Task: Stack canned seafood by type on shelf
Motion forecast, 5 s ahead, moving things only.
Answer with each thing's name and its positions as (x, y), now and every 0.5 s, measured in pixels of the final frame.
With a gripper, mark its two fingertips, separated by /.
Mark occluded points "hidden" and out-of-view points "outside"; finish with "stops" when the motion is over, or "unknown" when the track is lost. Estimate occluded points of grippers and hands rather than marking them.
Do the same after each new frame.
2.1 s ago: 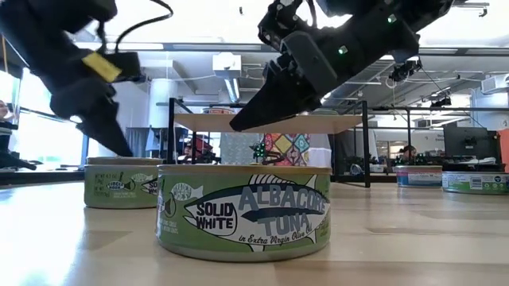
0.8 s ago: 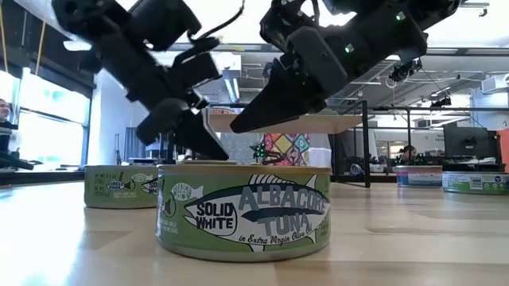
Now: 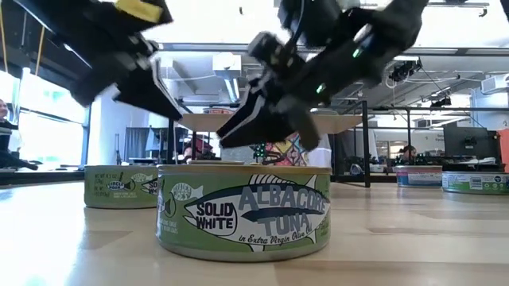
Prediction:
pink and blue salmon can: (216, 175) (222, 174) (247, 167) (257, 159) (264, 153) (248, 154) (246, 155) (242, 158) (231, 174) stops
robot's left gripper: (180, 117)/(180, 117) (177, 110)/(177, 110) (212, 128)/(206, 143) (231, 160)/(226, 169) (231, 157)/(231, 157) (234, 135)/(234, 135) (233, 137)/(233, 137) (231, 123)/(231, 123) (229, 119)/(229, 119) (238, 135)/(234, 137) (236, 169)/(232, 174)
robot's right gripper: (221, 146)/(219, 137) (221, 172)/(221, 171) (246, 149)/(246, 149) (253, 140)/(253, 140) (247, 123)/(245, 123) (289, 147)/(266, 130) (314, 192)/(300, 170) (293, 181)/(279, 163) (268, 158)/(260, 131) (262, 168)/(259, 142) (280, 153)/(279, 130)

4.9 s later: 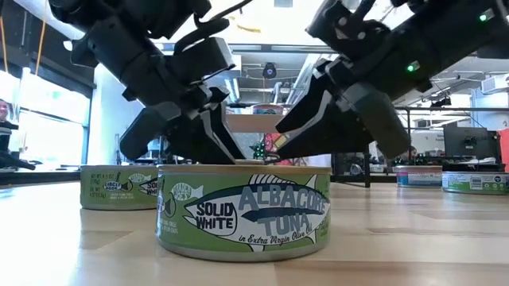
pink and blue salmon can: (232, 176) (237, 164) (241, 152) (247, 147) (247, 150) (259, 132) (337, 78) (342, 58) (319, 59) (266, 61) (267, 78)
robot's left gripper: (240, 165)/(234, 173) (230, 161)/(230, 161) (238, 122)/(238, 122) (246, 111)/(246, 111) (250, 108)/(250, 108) (249, 109)/(249, 109) (249, 109)/(249, 109) (249, 110)/(249, 110) (249, 110)/(249, 110) (253, 105)/(253, 105) (255, 103)/(255, 103)
robot's right gripper: (279, 153)/(278, 130) (290, 167)/(274, 133) (271, 158)/(258, 123) (256, 157)/(249, 127) (257, 157)/(258, 145) (263, 132)/(266, 119) (344, 79)/(344, 65) (345, 54)/(347, 45) (326, 60)/(326, 51) (268, 65)/(268, 55) (273, 93)/(272, 85)

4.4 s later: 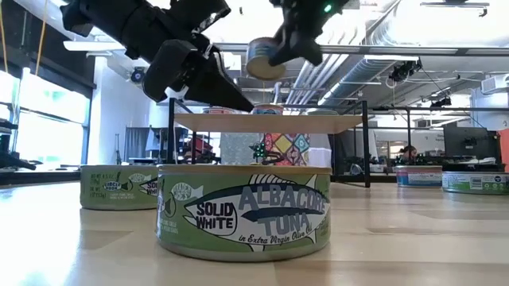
pink and blue salmon can: (266, 59) (267, 76) (267, 93) (267, 100) stops
robot's left gripper: (251, 108)/(251, 108) (255, 103)/(255, 103) (255, 103)/(255, 103) (254, 104)/(254, 105) (248, 112)/(248, 112) (232, 79)/(232, 79) (170, 58)/(170, 58) (167, 76)/(167, 76) (176, 82)/(176, 81) (173, 79)/(173, 79) (157, 63)/(157, 63)
robot's right gripper: (271, 62)/(271, 52) (273, 90)/(272, 82) (272, 105)/(271, 95) (272, 100)/(272, 85) (275, 91)/(281, 77) (264, 61)/(269, 57) (282, 48)/(283, 65) (291, 43)/(292, 64) (286, 46)/(290, 68) (293, 61)/(297, 82) (282, 71)/(288, 91)

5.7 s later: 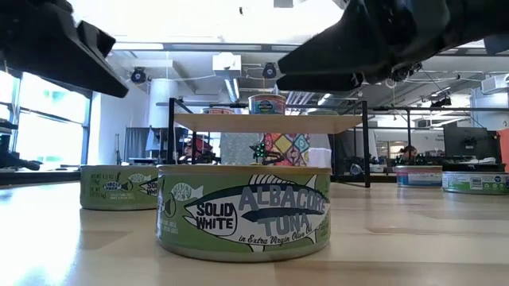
green albacore tuna can: (127, 188) (127, 188) (135, 188) (144, 181) (151, 154) (177, 114) (211, 92) (257, 96) (303, 99) (322, 105) (323, 108)
robot's left gripper: (126, 93)/(126, 93) (136, 101)/(124, 100) (136, 177)/(107, 192) (137, 194)/(133, 196) (145, 95)/(145, 95) (183, 53)/(183, 53) (184, 58)/(183, 58) (165, 96)/(162, 98) stops
robot's right gripper: (280, 70)/(278, 86) (287, 80)/(278, 92) (287, 79)/(279, 96) (290, 88)/(279, 97) (249, 113)/(234, 90) (212, 120)/(201, 89) (236, 106)/(233, 97) (309, 57)/(310, 50) (321, 99)/(321, 93) (329, 109)/(330, 99) (327, 86)/(333, 81)

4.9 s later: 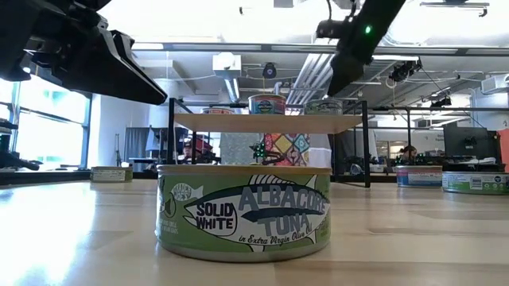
Bumble Bee light tuna can: hidden hidden hidden (2, 155) (108, 175) (134, 180) (134, 180) (142, 180) (151, 177) (168, 164) (165, 184)
robot's left gripper: (164, 98)/(161, 100) (88, 101)/(81, 101) outside outside (68, 96)/(67, 96) (122, 136)/(120, 141) (149, 159)/(141, 174) (138, 181)/(137, 183) (145, 162)/(145, 162) (166, 122)/(165, 122) (165, 123)/(165, 123)
robot's right gripper: (329, 95)/(333, 87) (318, 82)/(318, 85) (322, 116)/(317, 116) (316, 119)/(312, 116) (311, 121)/(310, 120) (312, 120)/(311, 122) (313, 121)/(311, 123) (313, 121)/(312, 124) (313, 121)/(312, 124) (307, 117)/(302, 118) (227, 147)/(224, 131)

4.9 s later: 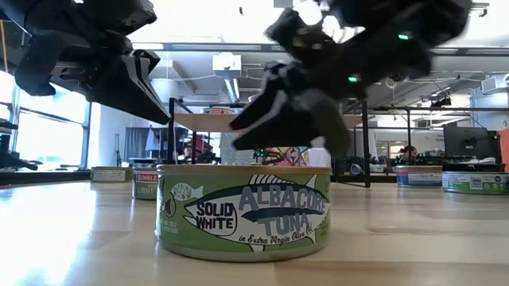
Bumble Bee light tuna can: (165, 184) (168, 183) (178, 183) (179, 168) (190, 157) (193, 105) (212, 91) (212, 106) stops
robot's left gripper: (167, 121)/(167, 121) (157, 149)/(140, 157) (163, 182)/(161, 183) (174, 144)/(174, 144) (190, 124)/(190, 124) (131, 95)/(130, 95) (119, 68)/(118, 68) stops
robot's right gripper: (235, 145)/(232, 128) (226, 148)/(221, 135) (219, 142)/(210, 129) (211, 159)/(202, 138) (196, 176)/(191, 149) (193, 110)/(195, 101) (209, 93)/(211, 87) (211, 111)/(214, 102) (206, 94)/(211, 87) (204, 62)/(209, 59) (270, 71)/(269, 69)

